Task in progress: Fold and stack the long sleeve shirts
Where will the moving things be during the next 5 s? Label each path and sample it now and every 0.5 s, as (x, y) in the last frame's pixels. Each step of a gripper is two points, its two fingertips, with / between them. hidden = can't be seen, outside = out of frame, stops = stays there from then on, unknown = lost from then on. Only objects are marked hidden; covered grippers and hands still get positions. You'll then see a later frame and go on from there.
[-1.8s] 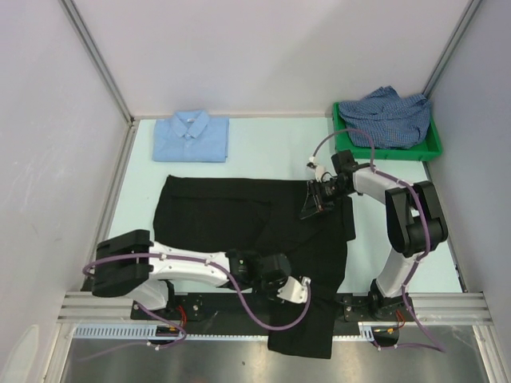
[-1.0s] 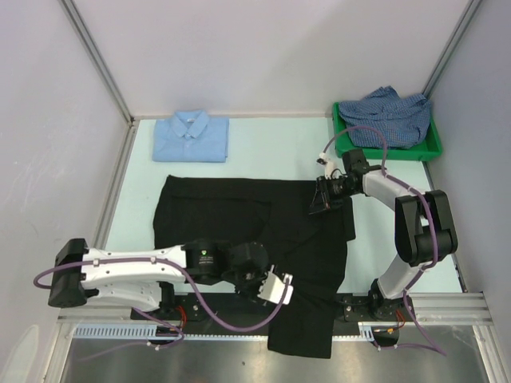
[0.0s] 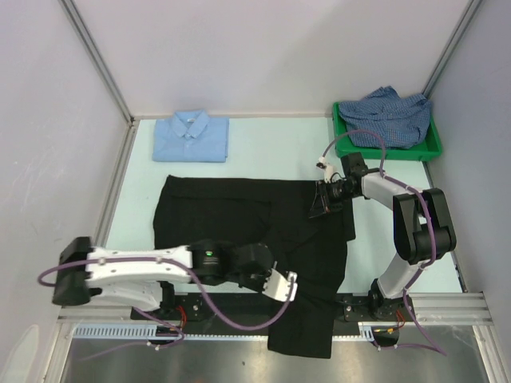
black long sleeve shirt: (266, 248) (266, 250) (266, 249) (266, 248) (266, 248) (266, 248) (266, 248) (266, 245) (266, 236) (267, 226) (267, 226)
robot's left gripper: (267, 276)/(267, 276) (252, 300)/(252, 300) (260, 226)/(260, 226) (205, 199)/(205, 199) (187, 208)/(193, 207) (159, 172)/(175, 178) (162, 172)/(175, 177) (172, 181)/(172, 181) (168, 167)/(169, 168) (161, 183)/(173, 193) (184, 256)/(186, 274)
robot's right gripper: (309, 215)/(311, 215) (305, 200)/(306, 199) (309, 217)/(311, 216) (314, 213)/(317, 212) (318, 211)/(321, 211) (326, 174)/(337, 169) (326, 184)/(335, 176) (330, 182)/(330, 182) (327, 155)/(329, 152) (338, 200)/(348, 182) (351, 269)/(349, 246)

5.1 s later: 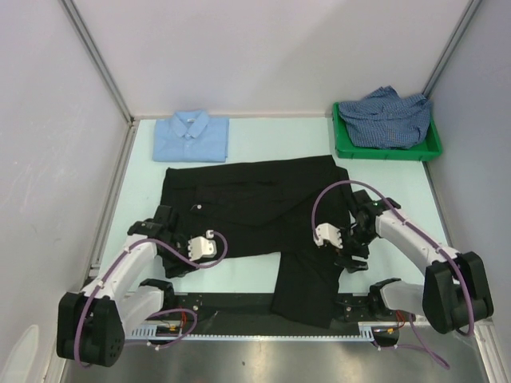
black long sleeve shirt: (267, 226) (267, 224) (271, 217) (270, 214) (270, 211) (269, 208) (269, 208) (269, 208) (260, 199) (258, 195) (258, 195)
robot's left gripper: (182, 258)/(183, 275) (178, 264)/(178, 264) (176, 236)/(176, 236) (174, 213)/(174, 213) (177, 212)/(177, 212) (183, 186)/(193, 205) (296, 238)/(288, 261) (326, 267)/(320, 288) (320, 240)/(320, 240) (267, 157)/(274, 168) (276, 179)/(280, 195)
robot's right gripper: (349, 271)/(346, 251) (344, 255)/(344, 254) (346, 227)/(346, 227) (332, 188)/(332, 188) (327, 183)/(327, 182) (345, 202)/(352, 185) (346, 229)/(355, 218) (350, 210)/(362, 203) (353, 187)/(363, 181) (337, 172)/(346, 167) (330, 173)/(336, 171)

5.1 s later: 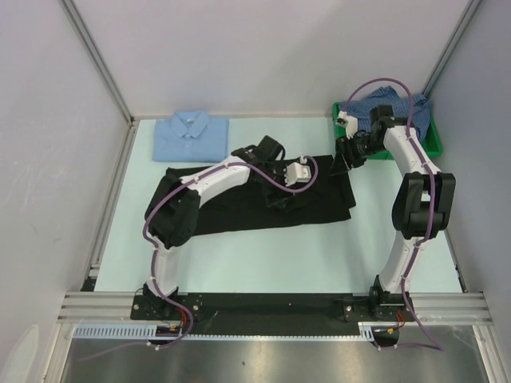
black long sleeve shirt: (258, 195) (258, 195) (258, 195) (258, 192) (261, 182) (261, 183) (259, 190) (258, 195) stops
robot's left gripper: (281, 188)/(283, 206) (285, 183)/(288, 201) (291, 184)/(294, 197) (284, 169)/(284, 169) (269, 91)/(269, 91) (266, 71)/(266, 71) (262, 138)/(262, 138) (224, 194)/(224, 194) (212, 210)/(207, 220) (205, 172)/(212, 180) (208, 199)/(218, 202)
robot's right gripper: (330, 173)/(336, 170) (325, 179)/(331, 176) (319, 185)/(324, 182) (319, 182)/(325, 179) (321, 171)/(329, 168) (317, 169)/(322, 167) (320, 180)/(323, 180) (327, 195)/(329, 195) (331, 201)/(332, 201) (322, 183)/(325, 182) (314, 179)/(318, 178)

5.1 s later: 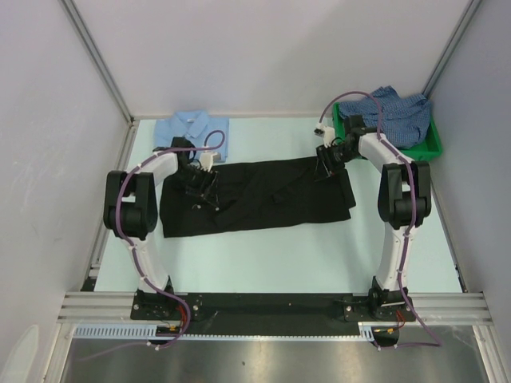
black long sleeve shirt: (258, 195) (258, 195) (258, 195) (258, 195) (258, 195) (258, 195) (256, 197) (250, 199) (247, 193) (251, 186) (250, 186)
robot's left gripper: (208, 201)/(218, 204) (212, 200)/(212, 200) (198, 195)/(198, 195) (188, 185)/(188, 185) (177, 183)/(185, 188) (195, 216)/(199, 232) (188, 226)/(188, 236) (182, 245)/(182, 245) (182, 226)/(185, 243) (179, 216)/(187, 229) (221, 222)/(225, 236)
robot's right gripper: (314, 180)/(317, 178) (313, 185)/(315, 184) (315, 188)/(317, 187) (314, 191)/(316, 190) (318, 197)/(321, 195) (342, 194)/(348, 195) (340, 208)/(343, 207) (335, 201)/(335, 201) (321, 162)/(321, 162) (313, 138)/(319, 130) (297, 136)/(312, 122)

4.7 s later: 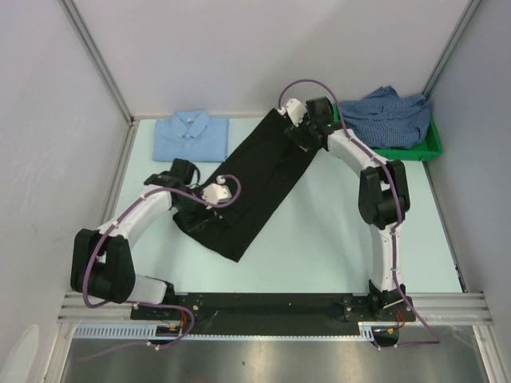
black long sleeve shirt: (250, 186) (251, 188) (256, 195) (261, 203) (262, 204) (262, 204) (271, 200) (286, 195) stops
robot's left gripper: (196, 214)/(202, 229) (240, 234)/(243, 246) (245, 246)/(246, 248) (280, 269)/(280, 274) (248, 198)/(258, 216) (212, 207)/(227, 216) (208, 209)/(223, 217) (211, 211)/(226, 218) (209, 203)/(227, 208) (207, 204)/(225, 208) (217, 202)/(233, 219)
robot's right gripper: (301, 143)/(314, 128) (320, 151)/(332, 145) (323, 183)/(333, 182) (337, 195)/(347, 198) (318, 201)/(325, 202) (299, 202)/(303, 203) (317, 190)/(317, 190) (315, 203)/(322, 202) (296, 248)/(306, 245) (300, 256)/(300, 256) (288, 247)/(301, 236)

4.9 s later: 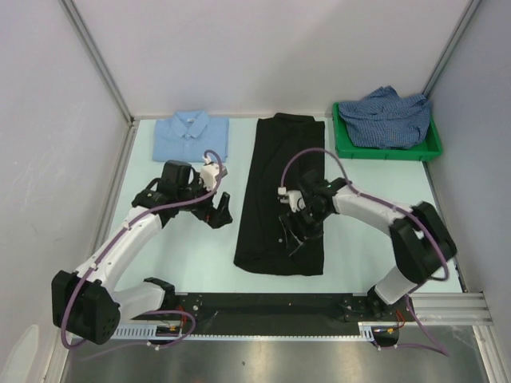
black long sleeve shirt: (283, 197) (283, 197) (283, 197) (283, 196) (281, 191) (279, 186) (278, 181) stops
robot's left gripper: (214, 205)/(232, 219) (241, 212)/(240, 240) (249, 251)/(238, 274) (253, 250)/(252, 251) (247, 274)/(247, 274) (247, 238)/(247, 238) (257, 185)/(257, 185) (253, 183)/(254, 188) (230, 166)/(242, 175) (269, 221)/(278, 217) (248, 224)/(256, 215)
robot's right gripper: (288, 253)/(301, 247) (313, 256)/(309, 228) (324, 281)/(314, 265) (306, 258)/(306, 258) (312, 274)/(312, 274) (311, 236)/(311, 236) (308, 178)/(308, 178) (304, 178)/(304, 170) (308, 167)/(317, 158) (283, 209)/(288, 213) (299, 211)/(304, 219)

